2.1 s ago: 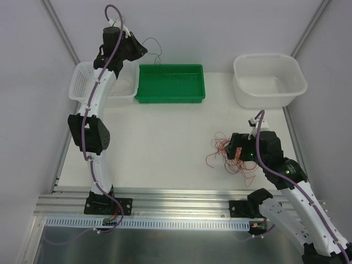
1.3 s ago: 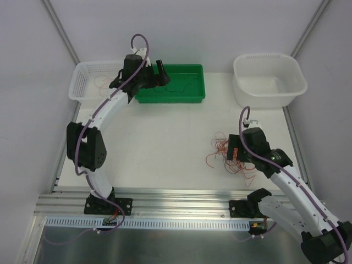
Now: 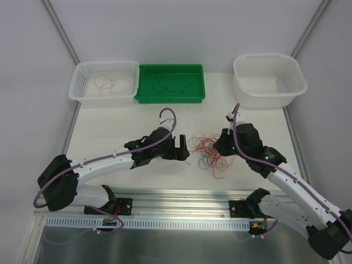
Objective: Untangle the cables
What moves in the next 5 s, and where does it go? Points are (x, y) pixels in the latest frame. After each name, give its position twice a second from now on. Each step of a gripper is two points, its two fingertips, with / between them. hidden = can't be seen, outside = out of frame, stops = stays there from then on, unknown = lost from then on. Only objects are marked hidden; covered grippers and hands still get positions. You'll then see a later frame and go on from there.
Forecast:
black cable: (206, 153) (208, 156) (188, 147) (168, 139) (151, 134) (147, 141) (142, 135) (138, 143) (139, 142) stops
thin pale red cable: (210, 151) (212, 154) (212, 151) (213, 147) (213, 146) (215, 147) (231, 124) (217, 139) (214, 149) (211, 160) (224, 143)
thin pale red cable: (212, 152) (213, 156) (218, 151) (222, 147) (225, 145) (227, 147) (244, 121) (229, 136) (223, 146) (217, 157) (217, 156)
tangle of orange-red cables: (210, 152) (211, 155) (196, 149) (182, 143) (169, 140) (165, 147) (161, 137) (155, 146) (158, 147) (160, 149) (162, 149)
robot's left gripper: (172, 152)/(189, 154) (185, 144)/(199, 146) (188, 142)/(188, 142) (130, 114)/(130, 114) (97, 105)/(97, 105) (87, 121)/(87, 121) (79, 123)/(79, 123) (92, 121)/(92, 121) (106, 120)/(107, 120) (109, 120)/(109, 120) (109, 120)/(109, 120)
robot's right gripper: (214, 145)/(214, 145) (215, 149)/(215, 149) (218, 151)/(218, 151) (243, 143)/(243, 143) (246, 137)/(246, 137) (245, 147)/(245, 147) (275, 102)/(275, 102) (227, 132)/(233, 134) (207, 142)/(221, 140) (191, 143)/(201, 142) (188, 150)/(195, 149)

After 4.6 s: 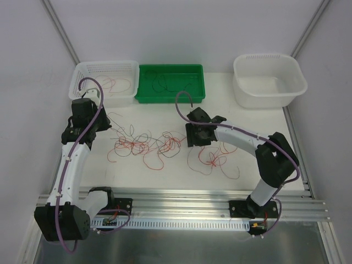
black cable: (141, 142) (142, 142) (142, 142) (145, 143) (152, 144) (157, 145) stops
thin pale red cable: (211, 161) (229, 137) (246, 114) (242, 99) (205, 111) (188, 127) (183, 132) (177, 125) (160, 104) (110, 70) (109, 72)
tangle of orange-red cables: (161, 149) (162, 149) (163, 148) (166, 148) (171, 149) (175, 151) stops
robot's left gripper: (109, 120)/(109, 120) (109, 120)/(109, 120) (109, 121)/(110, 121) (122, 126)/(123, 126) (140, 131)/(156, 134) (162, 126)/(176, 135) (162, 124)/(176, 135) (175, 122)/(175, 123) (154, 73)/(154, 73) (106, 24)/(106, 24) (91, 26)/(91, 26)
robot's right gripper: (189, 146)/(199, 145) (191, 150)/(193, 149) (227, 84)/(227, 84) (258, 58)/(258, 58) (210, 92)/(210, 92) (188, 115)/(188, 115) (184, 120)/(184, 120) (185, 126)/(186, 125) (198, 143)/(214, 134) (212, 154)/(230, 146) (211, 156)/(230, 149)

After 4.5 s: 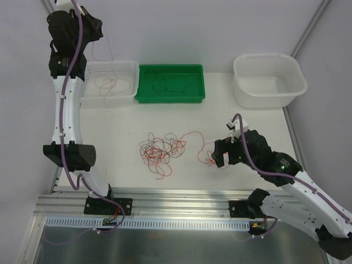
thin pale red cable: (107, 67) (109, 73) (111, 78) (113, 84) stops
robot's left gripper: (101, 21)/(101, 20) (93, 34)/(94, 34) (95, 84)/(111, 76) (80, 111)/(91, 98) (84, 110)/(90, 100) (86, 104)/(89, 99) (88, 103)/(90, 100) (89, 102)/(89, 102) (85, 91)/(85, 91) (93, 76)/(98, 65) (106, 88)/(119, 79)
robot's right gripper: (213, 155)/(231, 147) (211, 156)/(230, 149) (212, 157)/(231, 151) (214, 163)/(232, 155) (211, 163)/(228, 155) (210, 163)/(227, 155) (208, 162)/(225, 154) (208, 162)/(225, 154) (212, 160)/(229, 153) (212, 161)/(230, 154) (216, 159)/(236, 156)

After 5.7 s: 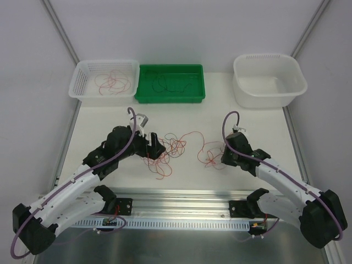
thin pale red cable: (217, 156) (222, 140) (218, 128) (213, 128) (197, 109) (151, 58) (136, 64) (123, 74) (112, 82) stops
robot's left gripper: (149, 141)/(165, 147) (168, 140)/(183, 151) (190, 133)/(202, 151) (214, 140)/(221, 153) (210, 114)/(211, 115) (155, 44)/(155, 44) (114, 30)/(115, 30) (101, 54)/(110, 52) (110, 75)/(129, 72) (133, 123)/(149, 133) (138, 141)/(150, 154)
robot's right gripper: (222, 158)/(224, 159) (234, 129)/(234, 129) (225, 113)/(225, 113) (217, 117)/(217, 117) (221, 130)/(234, 128) (225, 146)/(243, 143) (222, 155)/(240, 150) (218, 156)/(236, 151) (210, 156)/(227, 151) (194, 158)/(209, 151) (188, 161)/(203, 154)

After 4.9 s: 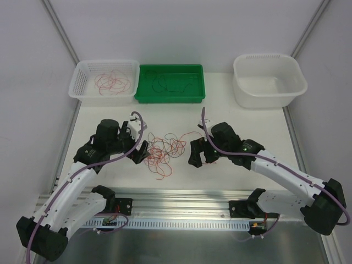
black cable: (158, 146) (158, 146) (156, 144) (156, 135) (158, 134) (161, 139) (162, 141) (164, 135) (163, 125) (143, 119) (143, 120)
tangle of orange-red cables: (174, 151) (174, 151) (175, 150) (178, 146) (180, 145) (182, 147) (185, 147) (199, 146) (216, 141) (216, 142) (211, 145)
robot's left gripper: (138, 140)/(150, 153) (147, 151)/(147, 151) (149, 134)/(149, 134) (140, 112)/(140, 112) (135, 111)/(135, 111) (160, 126)/(160, 126) (163, 128)/(163, 128) (139, 117)/(139, 117) (106, 110)/(106, 110) (89, 96)/(90, 96) (103, 87)/(103, 87)
robot's right gripper: (189, 162)/(204, 154) (179, 159)/(194, 153) (160, 154)/(175, 151) (189, 151)/(189, 151) (218, 145)/(226, 145) (177, 143)/(192, 137) (162, 150)/(171, 144) (203, 148)/(203, 148) (239, 147)/(239, 147) (237, 147)/(238, 147) (223, 146)/(236, 147)

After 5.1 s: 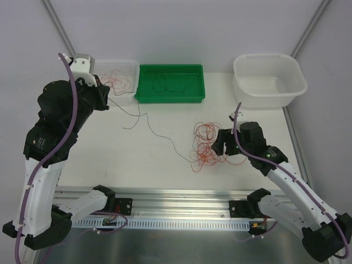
black cable: (145, 121) (141, 125) (149, 127) (161, 123) (165, 127) (168, 137) (169, 137) (177, 140) stops
tangle of orange-red cables: (209, 146) (211, 148) (204, 149) (198, 153) (197, 153) (200, 158) stops
robot's left gripper: (108, 86)/(109, 86) (108, 90)/(109, 90) (121, 108)/(122, 108) (132, 117)/(133, 117) (137, 122)/(137, 122) (140, 125)/(141, 125) (145, 128)/(145, 128) (155, 131)/(169, 136) (182, 142)/(192, 150) (190, 134)/(195, 138) (193, 136)/(193, 136)
robot's right gripper: (212, 146)/(225, 144) (181, 161)/(189, 153) (177, 145)/(177, 145) (195, 111)/(195, 111) (200, 112)/(200, 112) (215, 130)/(215, 130) (223, 131)/(223, 131) (200, 127)/(200, 127) (188, 127)/(188, 127) (187, 129)/(187, 129) (190, 129)/(197, 129)

